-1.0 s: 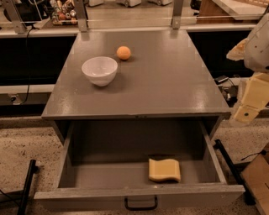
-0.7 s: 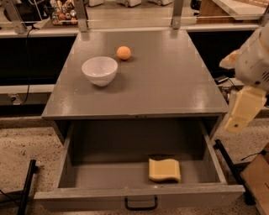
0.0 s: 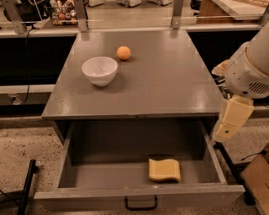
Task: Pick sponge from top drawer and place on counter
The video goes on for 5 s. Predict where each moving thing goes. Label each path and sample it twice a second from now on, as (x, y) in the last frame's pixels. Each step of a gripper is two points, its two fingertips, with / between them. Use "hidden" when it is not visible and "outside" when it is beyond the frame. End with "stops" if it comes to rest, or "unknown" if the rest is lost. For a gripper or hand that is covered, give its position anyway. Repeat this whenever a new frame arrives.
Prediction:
yellow sponge: (164, 170) (164, 170) (164, 170) (164, 170) (164, 170) (164, 170) (164, 170) (164, 170) (163, 171) (165, 167) (180, 152)
robot gripper with yellow fingers: (212, 72)/(214, 139) (187, 99)/(189, 158) (169, 129)/(171, 181) (172, 142)/(172, 179) (174, 143)/(174, 172) (172, 146)/(172, 175) (168, 149)/(167, 181) (165, 154)/(165, 182) (162, 160)/(163, 179) (163, 157)/(164, 173) (179, 140)/(182, 158)

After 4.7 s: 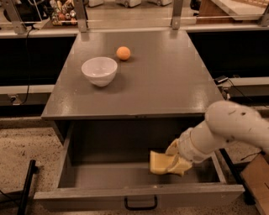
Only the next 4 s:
yellow sponge: (167, 164) (187, 146) (195, 124) (197, 101) (192, 90) (183, 85) (179, 88) (179, 92) (179, 92)
robot gripper with yellow fingers: (166, 153)/(167, 170) (186, 133)/(189, 152) (194, 112)/(198, 131) (197, 90)/(200, 107) (191, 80)/(194, 95) (182, 76)/(183, 90) (180, 68)/(182, 94) (185, 60)/(190, 101) (194, 58)/(207, 103)

